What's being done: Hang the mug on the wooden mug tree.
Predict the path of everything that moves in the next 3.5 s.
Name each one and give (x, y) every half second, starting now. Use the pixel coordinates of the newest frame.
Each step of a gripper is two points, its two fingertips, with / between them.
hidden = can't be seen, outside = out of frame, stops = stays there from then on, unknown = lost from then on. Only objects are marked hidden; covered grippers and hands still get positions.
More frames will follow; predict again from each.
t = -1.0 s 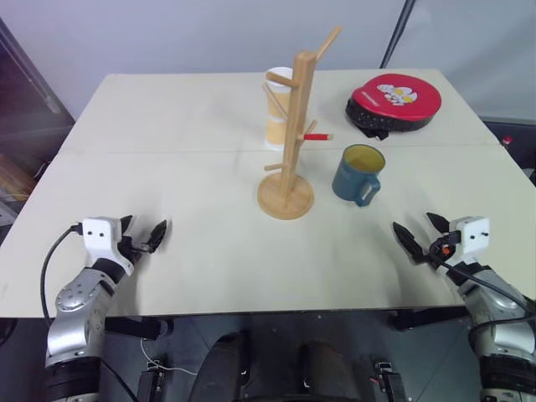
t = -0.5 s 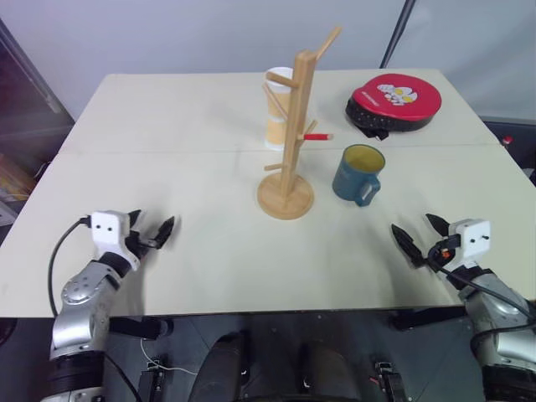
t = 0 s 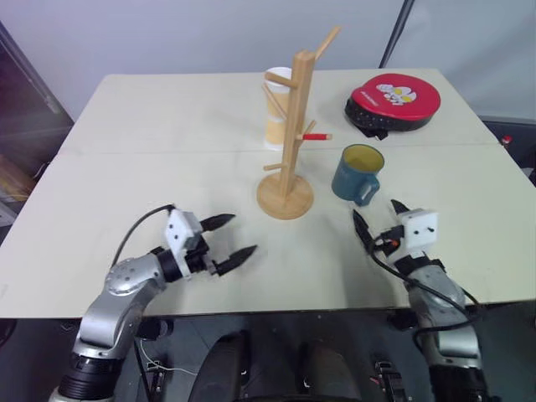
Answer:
blue mug with yellow interior: (358, 174) (358, 174) (358, 173) (351, 178) (344, 183) (323, 182) (309, 169) (295, 157)
left gripper: (235, 215)/(257, 245) (256, 210)/(276, 247) (259, 209)/(280, 247) (260, 209)/(280, 247) (260, 209)/(281, 246) (252, 197)/(273, 235) (247, 185)/(269, 222) (242, 172)/(265, 209)
right gripper: (353, 209)/(391, 199) (359, 198)/(399, 193) (365, 191)/(406, 189) (364, 189)/(390, 187) (364, 186)/(374, 185) (347, 168)/(352, 164) (332, 148)/(336, 144) (317, 129)/(321, 123)

